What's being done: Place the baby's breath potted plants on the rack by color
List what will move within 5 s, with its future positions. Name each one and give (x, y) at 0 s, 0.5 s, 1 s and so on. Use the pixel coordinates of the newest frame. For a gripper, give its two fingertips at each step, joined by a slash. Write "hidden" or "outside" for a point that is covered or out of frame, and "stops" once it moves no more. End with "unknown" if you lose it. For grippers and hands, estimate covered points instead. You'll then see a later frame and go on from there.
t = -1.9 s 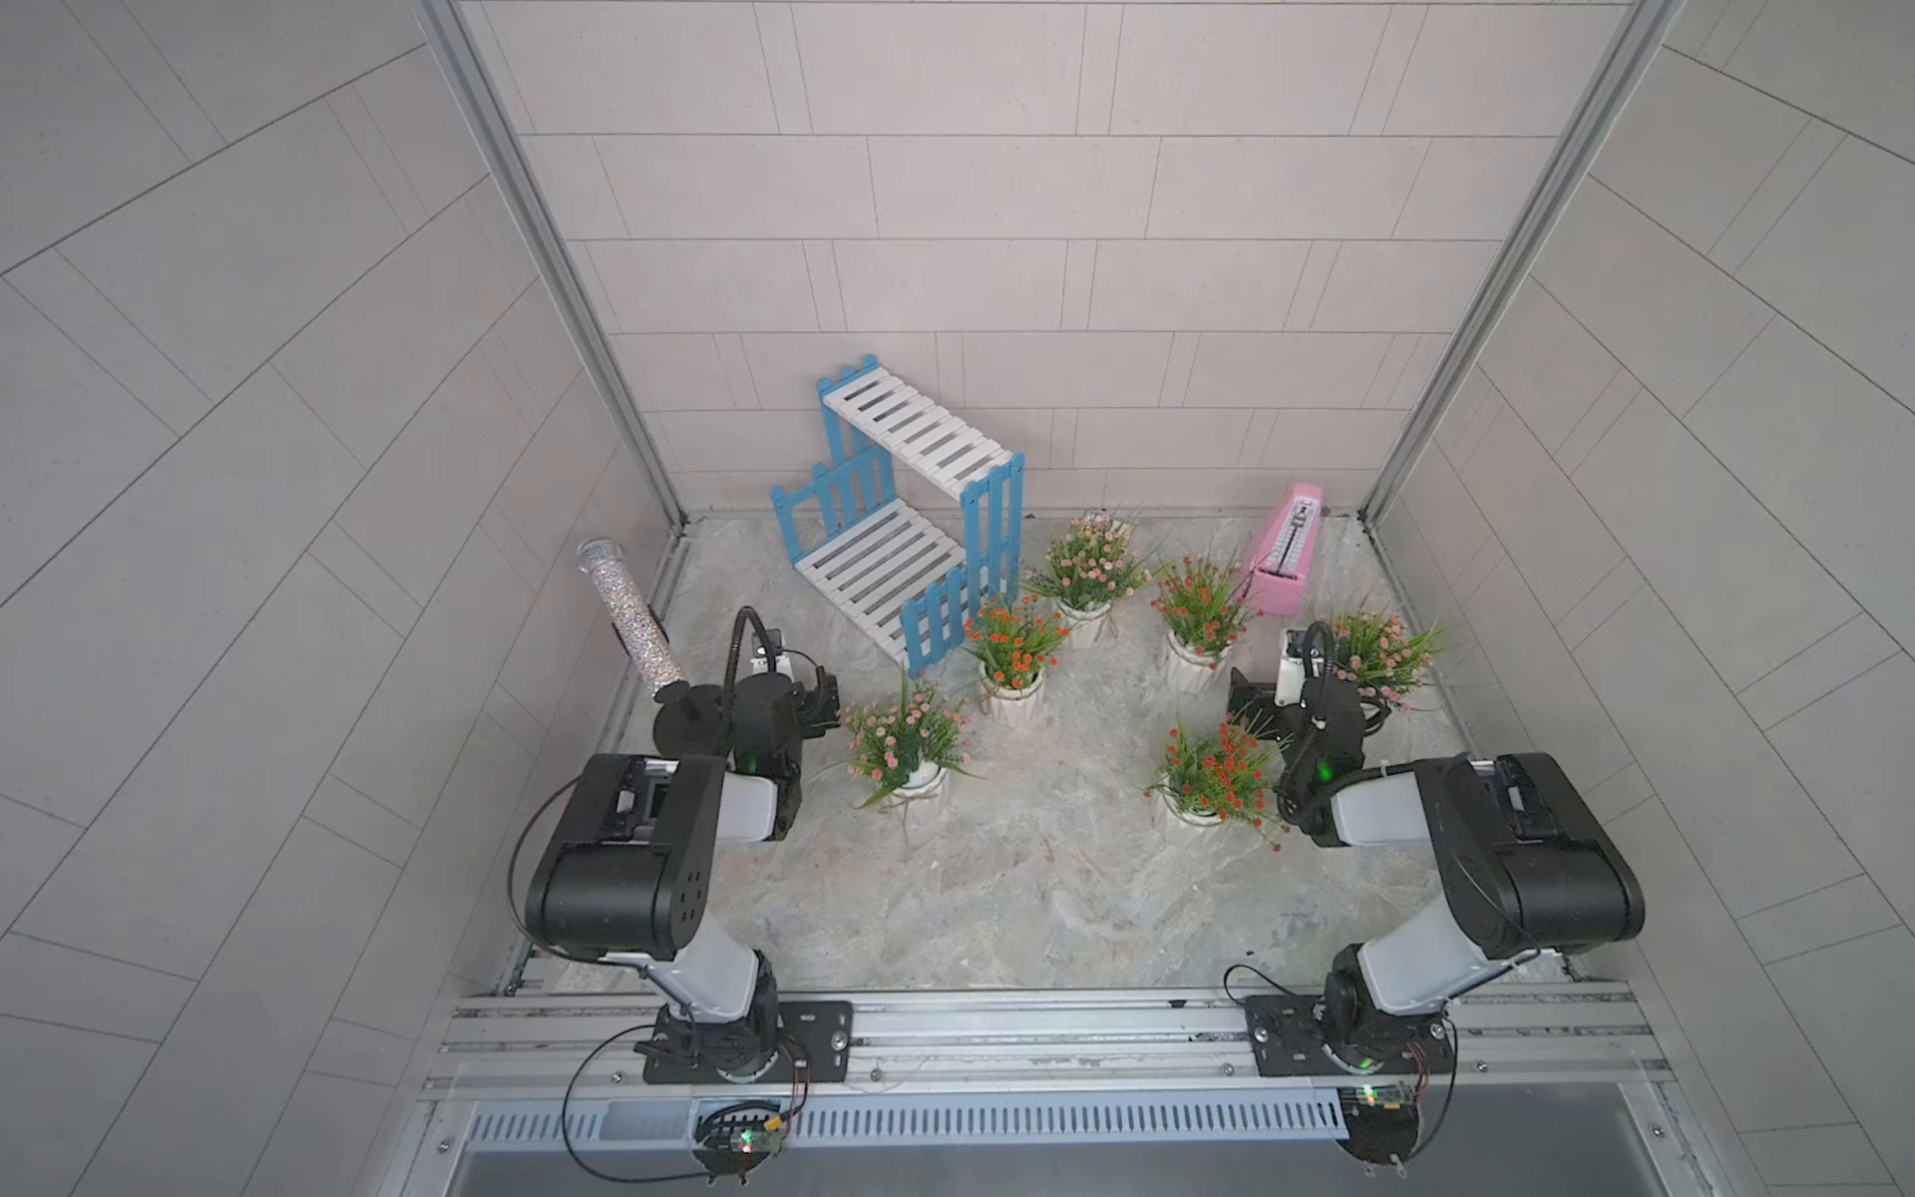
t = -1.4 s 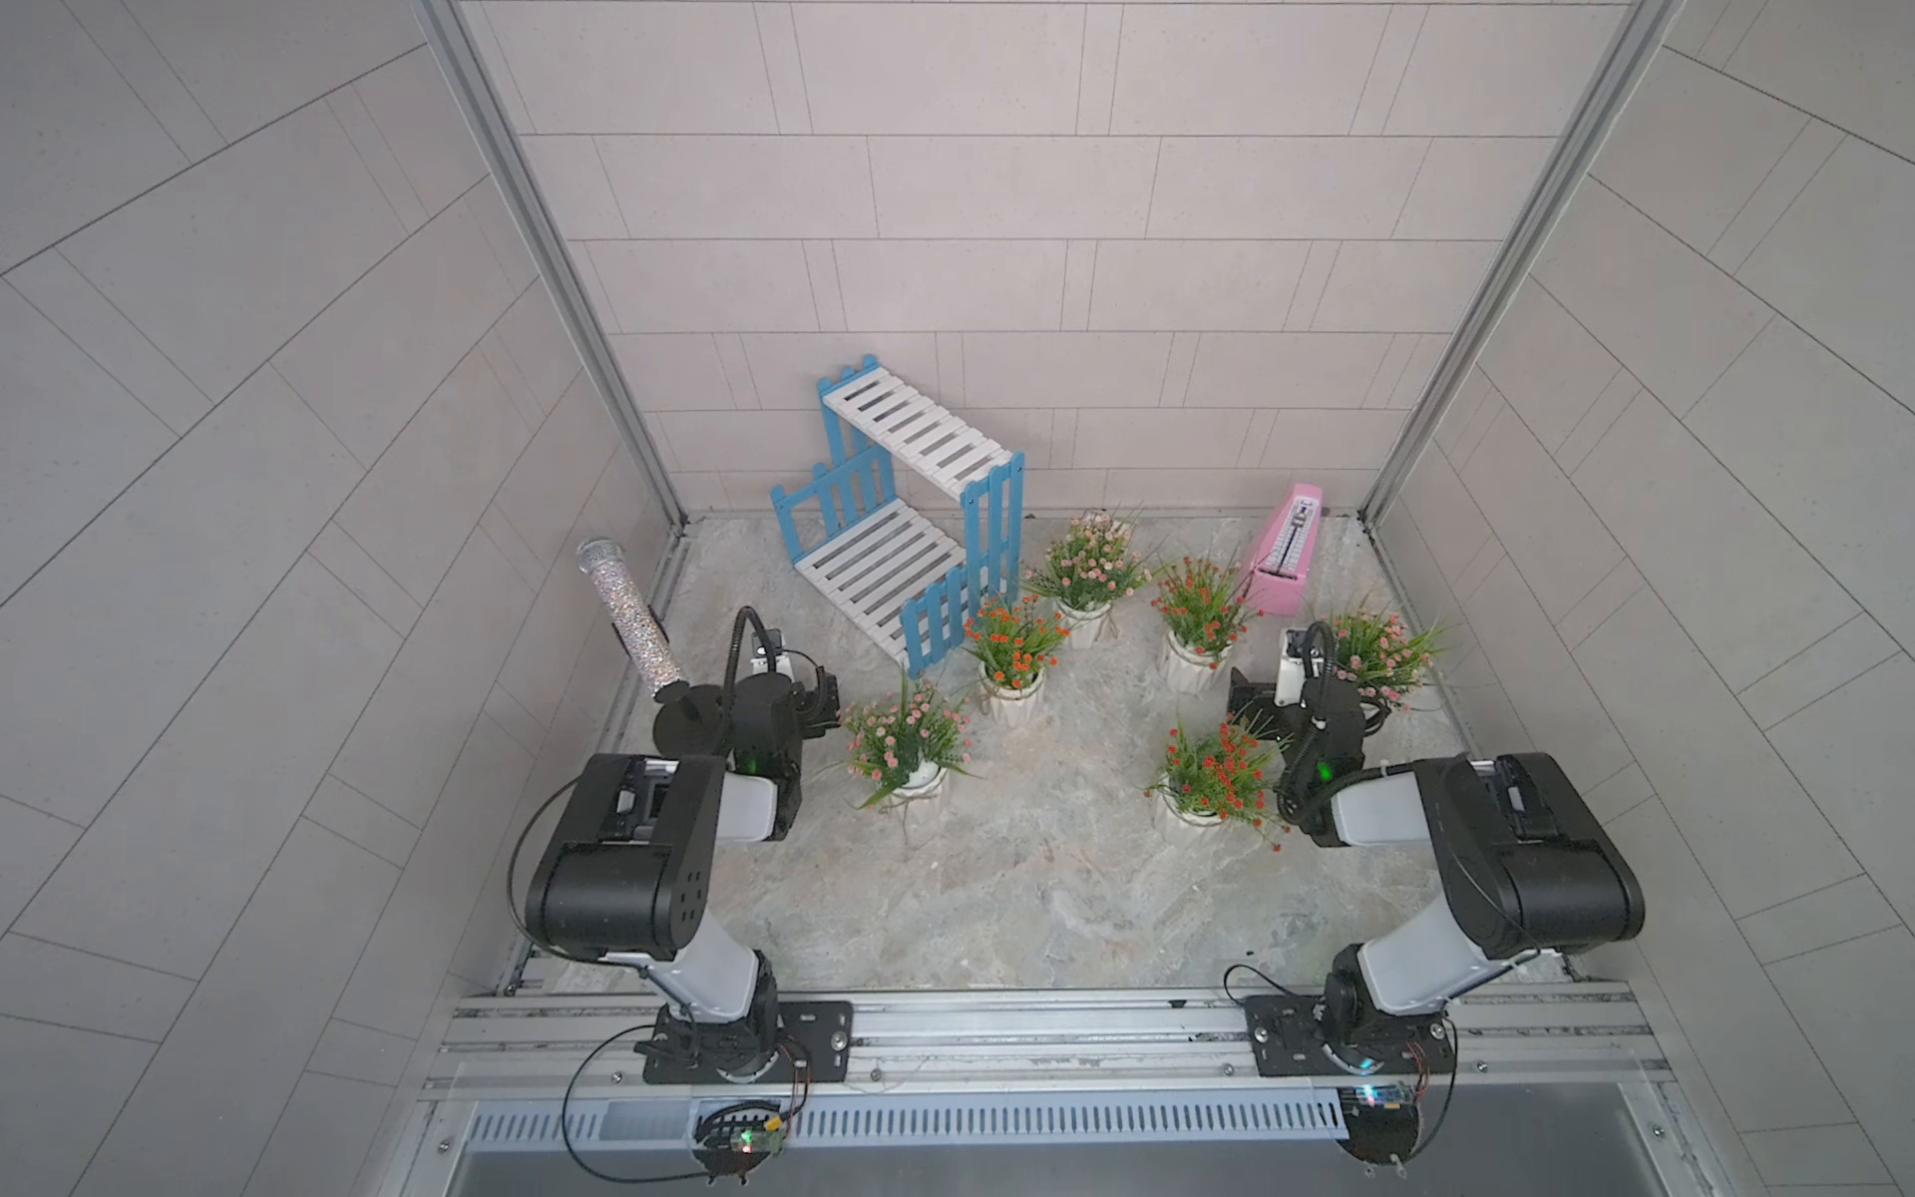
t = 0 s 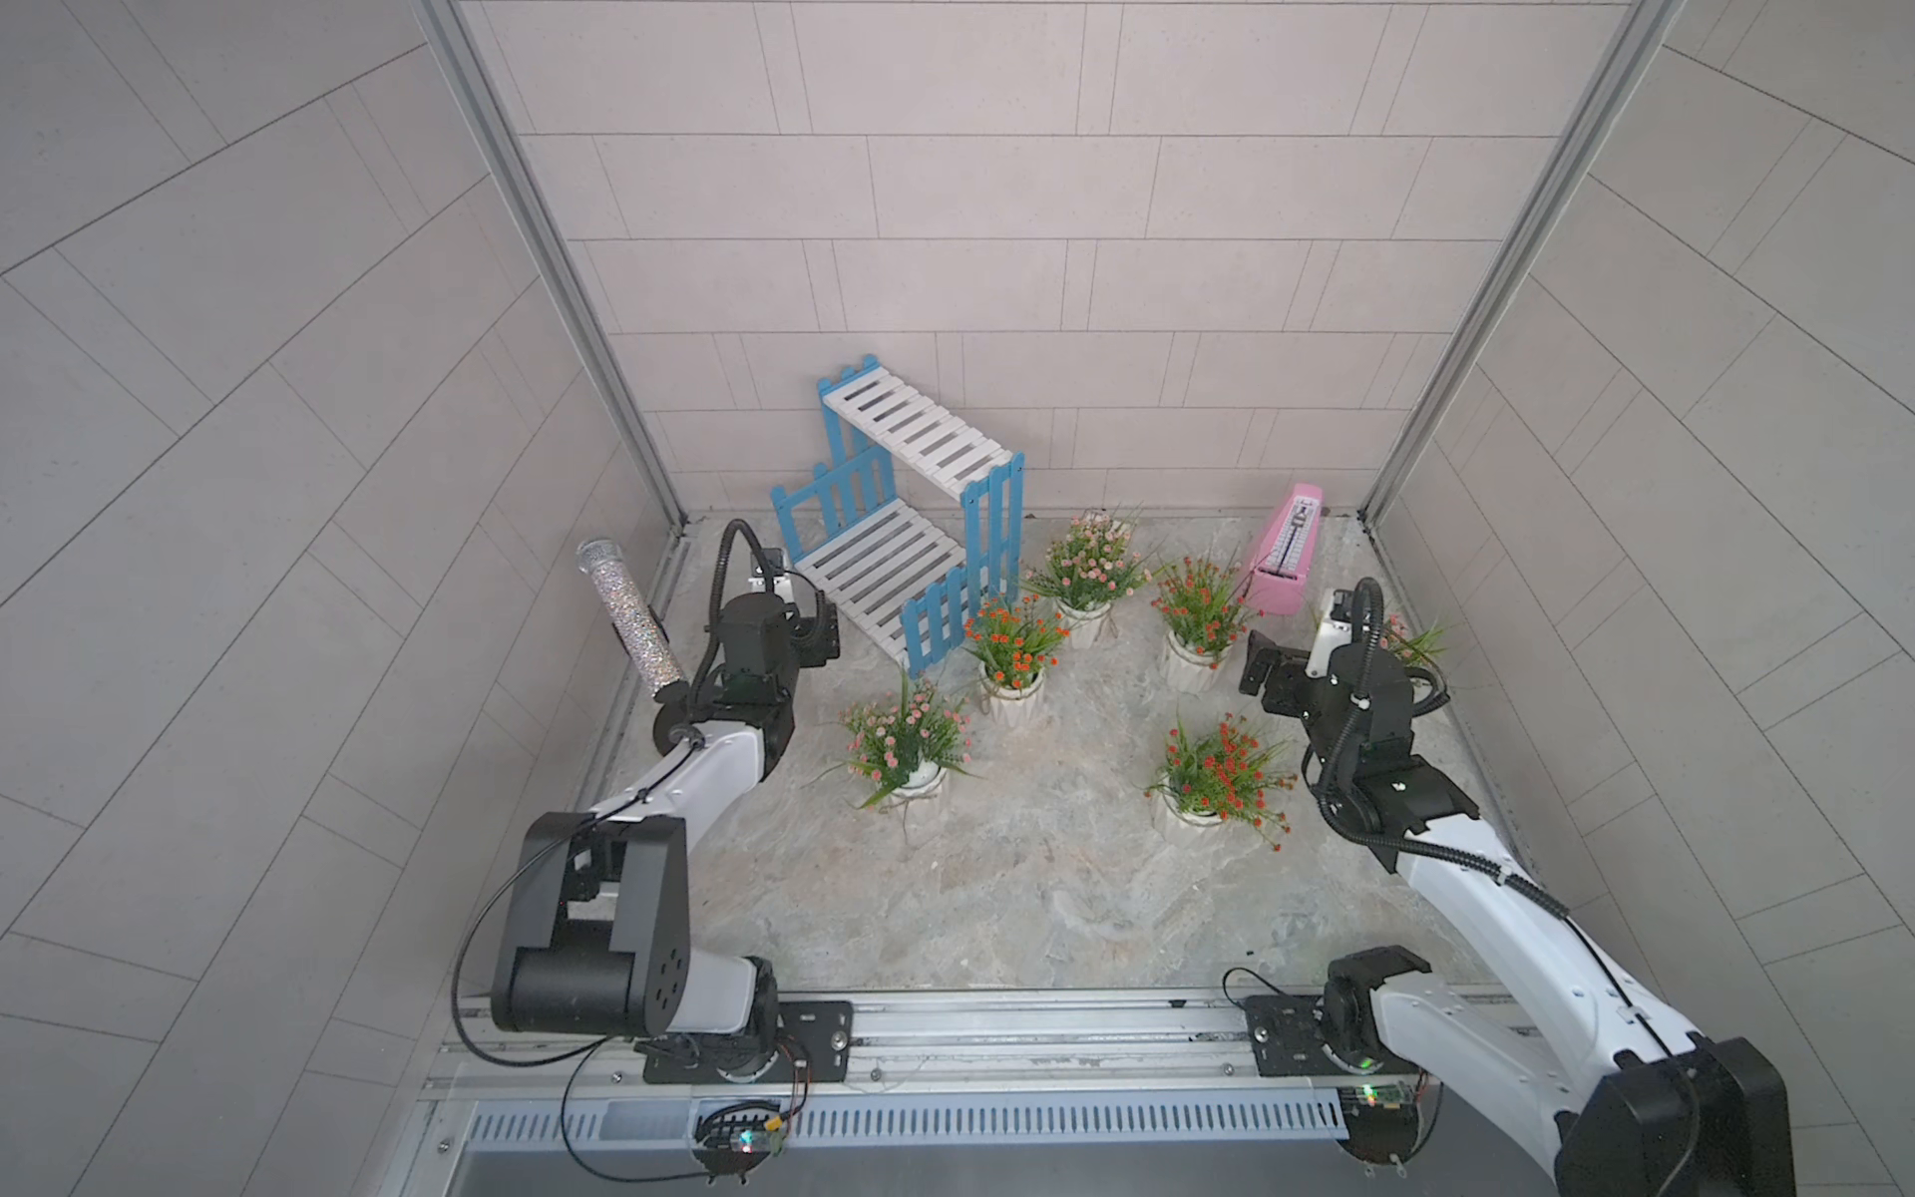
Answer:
right gripper: (1242, 670)/(1254, 631) (1113, 670)/(1101, 622) (1073, 680)/(1064, 635) (1068, 656)/(1075, 613) (1068, 640)/(1087, 603) (1068, 638)/(1092, 605) (1066, 639)/(1090, 607) (1065, 634)/(1089, 601) (1050, 615)/(1074, 582) (1046, 609)/(1070, 576) (1071, 643)/(1091, 608)

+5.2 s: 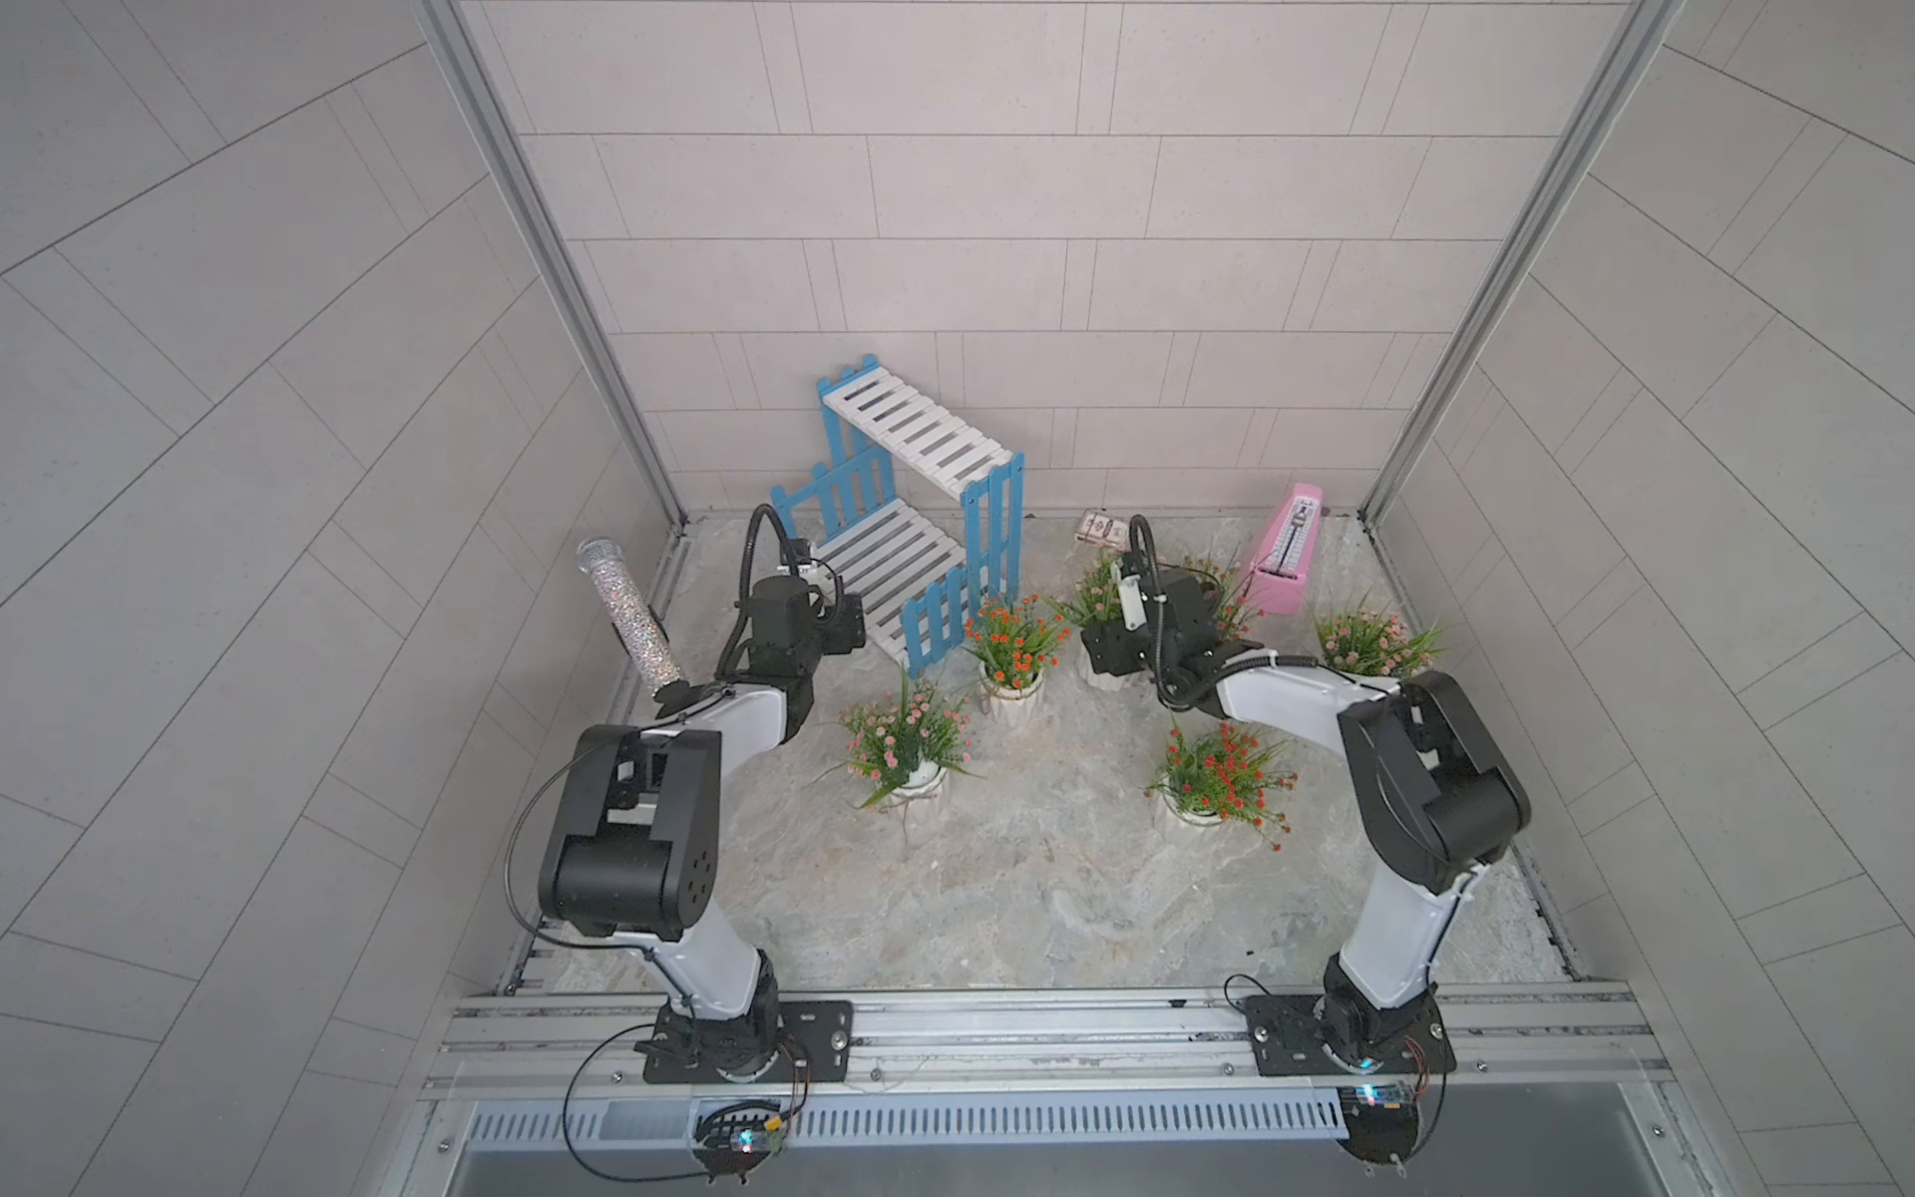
pink-flowered potted plant: (1110, 616) (1119, 646) (1062, 763) (1003, 800) (985, 810) stops
right gripper: (1086, 664)/(1104, 628) (1095, 706)/(1101, 664) (1065, 850)/(1047, 808) (1015, 892)/(986, 850) (1003, 898)/(967, 850) (1091, 882)/(1038, 825) (1068, 772)/(1035, 733) (1033, 750)/(1012, 715) (996, 721)/(985, 685) (996, 713)/(980, 675) (1041, 731)/(1020, 686)

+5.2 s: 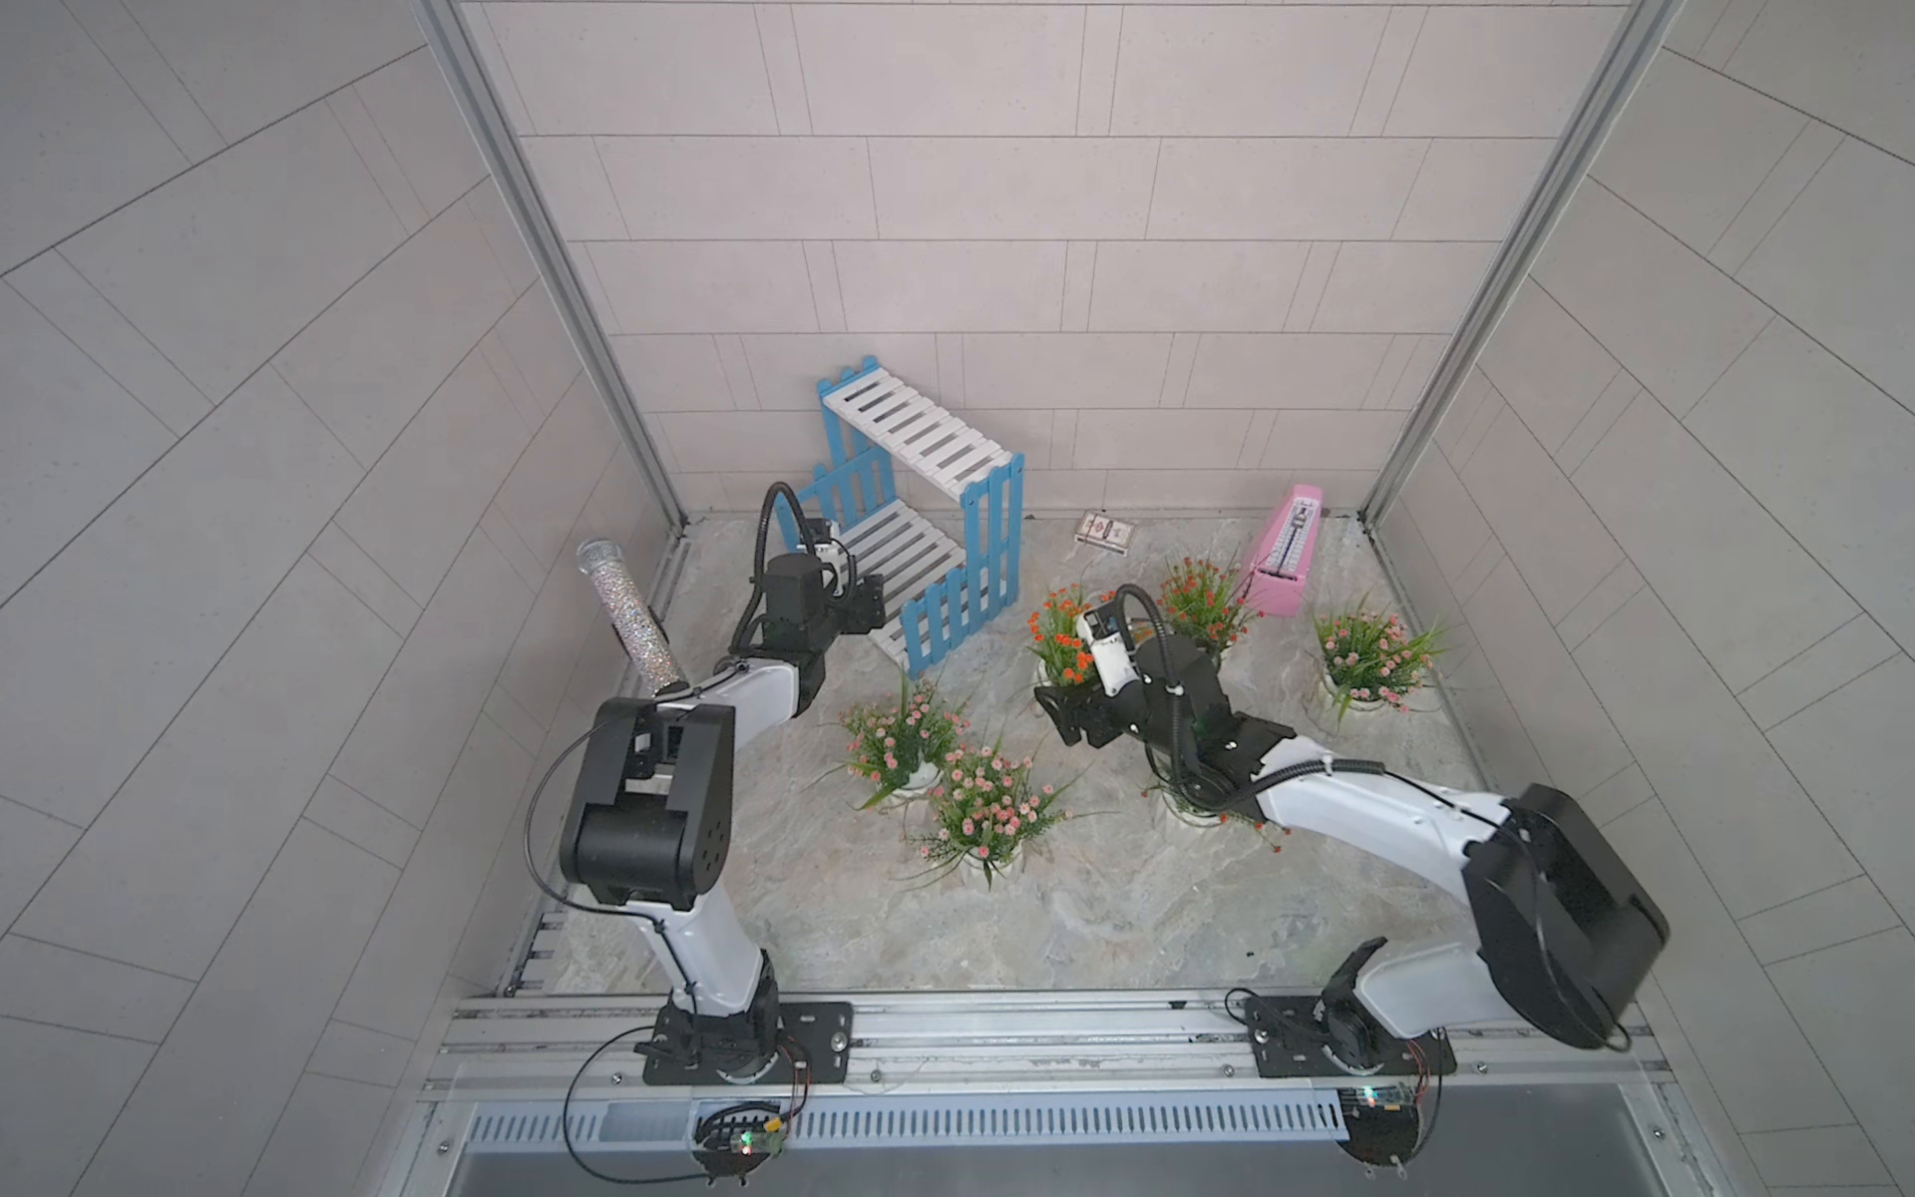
blue and white slatted rack: (904, 518) (921, 515) (953, 517) (1005, 539) (1008, 541) (1008, 542) (1008, 542) (1011, 542) (1016, 544) stops
orange-flowered potted plant: (1068, 652) (1123, 665) (1172, 684) (1206, 688) (1190, 688) (1159, 686) (1142, 685) (1135, 680) (1100, 653) (1046, 621) (1015, 604)
left gripper: (865, 575)/(886, 584) (925, 582)/(943, 594) (1005, 588)/(1020, 603) (1092, 596)/(1107, 610) (989, 514)/(1007, 526) (926, 573)/(949, 577) (908, 594)/(932, 597) (917, 603)/(938, 606) (929, 610)/(947, 613) (941, 621)/(959, 624) (927, 622)/(953, 631)
right gripper: (1062, 739)/(1038, 691) (1114, 756)/(1088, 701) (1162, 776)/(1132, 718) (1191, 781)/(1167, 721) (1178, 781)/(1151, 721) (1155, 781)/(1126, 726) (1142, 781)/(1112, 730) (1138, 778)/(1105, 725) (1103, 752)/(1076, 701) (1046, 704)/(1022, 664) (1015, 682)/(994, 643)

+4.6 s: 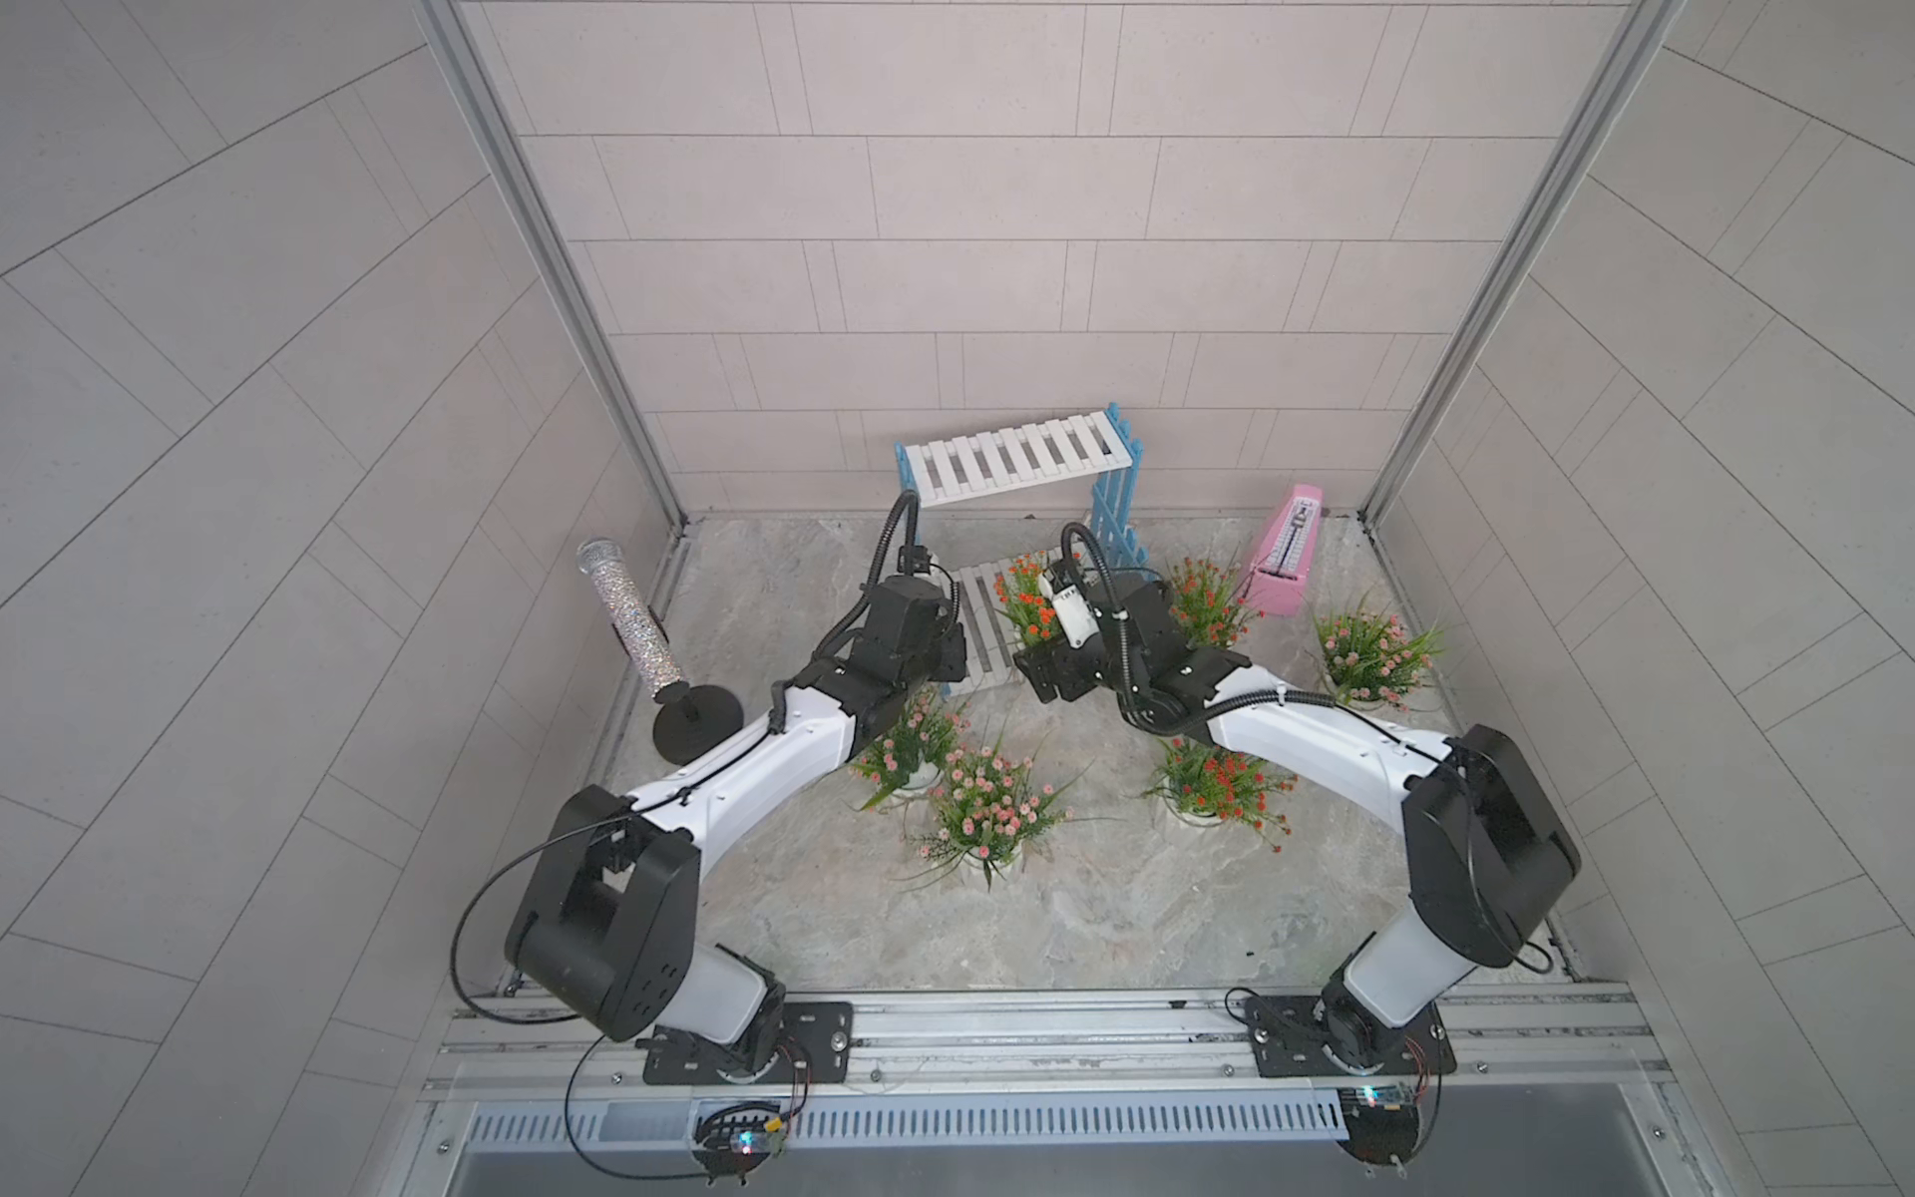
orange-flowered potted plant: (1038, 616) (1011, 601) (981, 584) stops
left gripper: (943, 622)/(961, 625) (925, 622)/(952, 631) (893, 627)/(922, 631) (874, 631)/(904, 634) (877, 634)/(907, 637) (886, 649)/(913, 655) (914, 658)/(941, 667) (943, 666)/(970, 677) stops
right gripper: (1038, 697)/(1014, 658) (1011, 679)/(990, 640) (977, 652)/(958, 617) (963, 640)/(946, 607) (985, 661)/(961, 622) (1083, 697)/(1047, 652) (1218, 675)/(1215, 624) (1170, 737)/(1146, 679) (1141, 856)/(1109, 799) (1139, 904)/(1126, 850) (1152, 864)/(1174, 823)

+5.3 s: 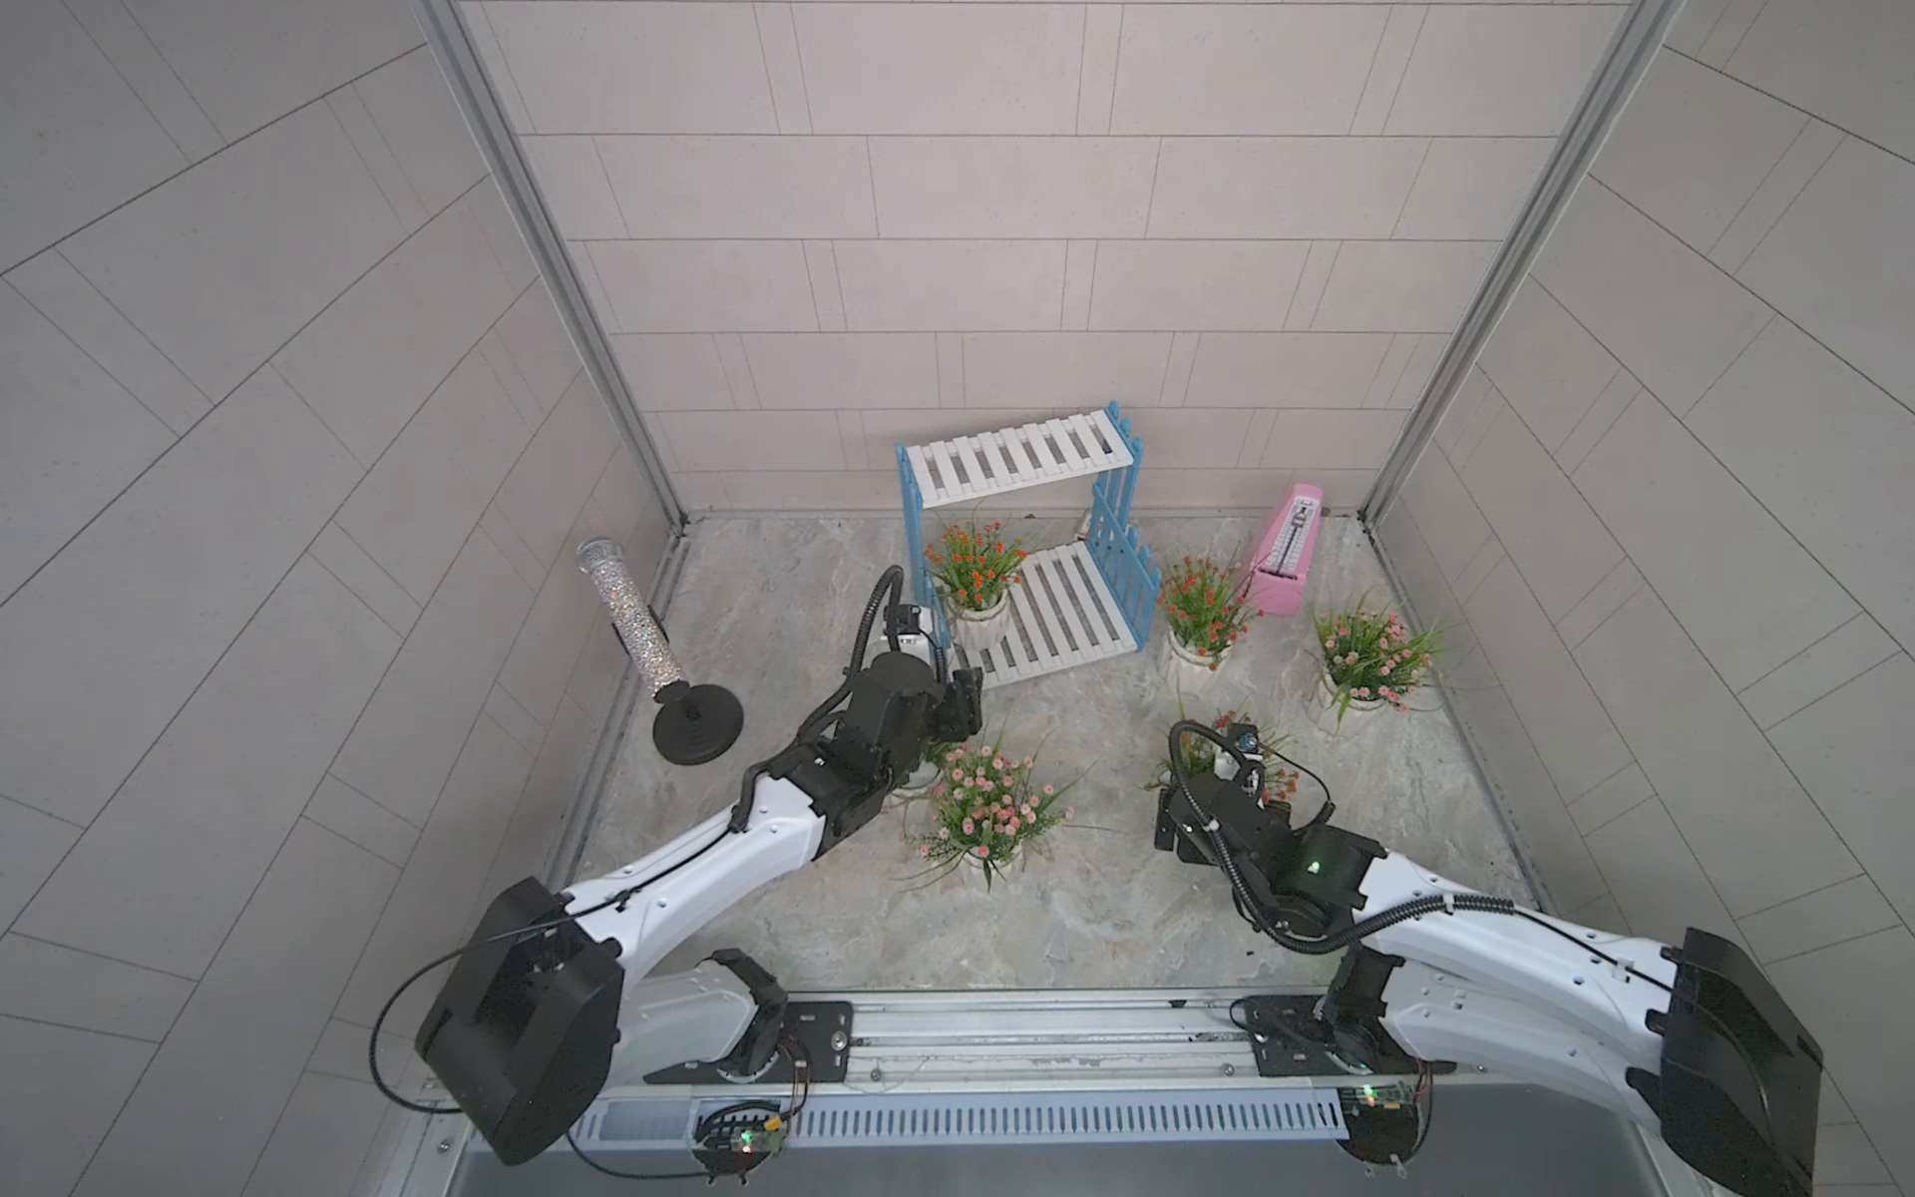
orange-flowered potted plant: (1218, 775) (1215, 773) (1205, 762) (1147, 695) (1077, 613) (1047, 554) stops
right gripper: (1161, 829)/(1206, 799) (1156, 806)/(1209, 788) (1145, 795)/(1199, 780) (1098, 725)/(1148, 712) (1041, 640)/(1086, 628) (1017, 575)/(1062, 566) (1020, 581)/(1061, 565) (1063, 636)/(1057, 591) (1114, 724)/(1110, 679) (1147, 682)/(1167, 645) (1157, 649)/(1197, 624)

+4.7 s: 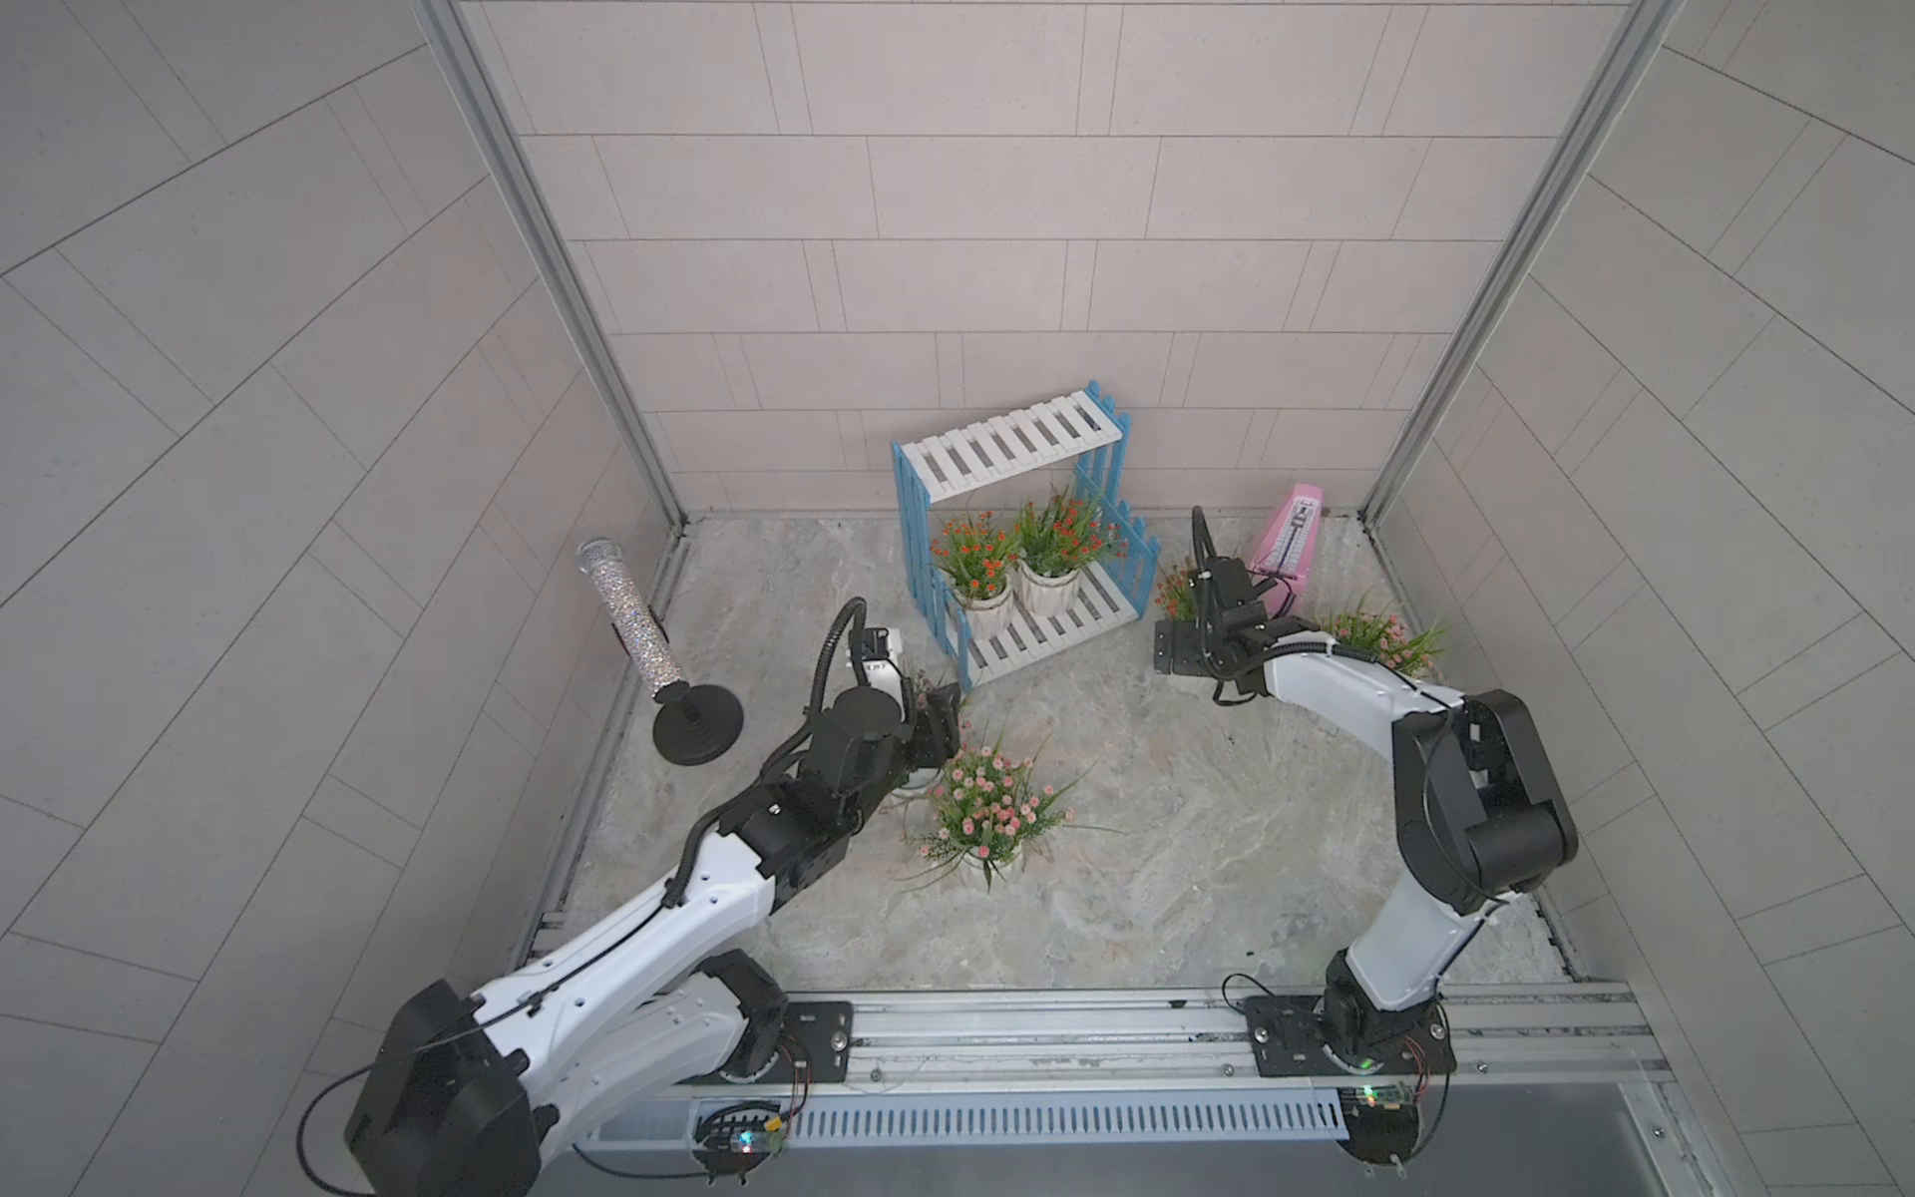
orange-flowered potted plant: (1200, 619) (1200, 619) (1161, 626) (1090, 596) (1044, 577) (1033, 572) stops
right gripper: (1155, 655)/(1191, 625) (1158, 643)/(1203, 622) (1123, 657)/(1165, 635) (1056, 629)/(1090, 605) (1019, 618)/(1052, 594) (1009, 616)/(1045, 593) (1015, 625)/(1044, 594) (1039, 633)/(1046, 594) (1111, 603)/(1105, 561) (1130, 576)/(1119, 539) (1133, 568)/(1121, 534)

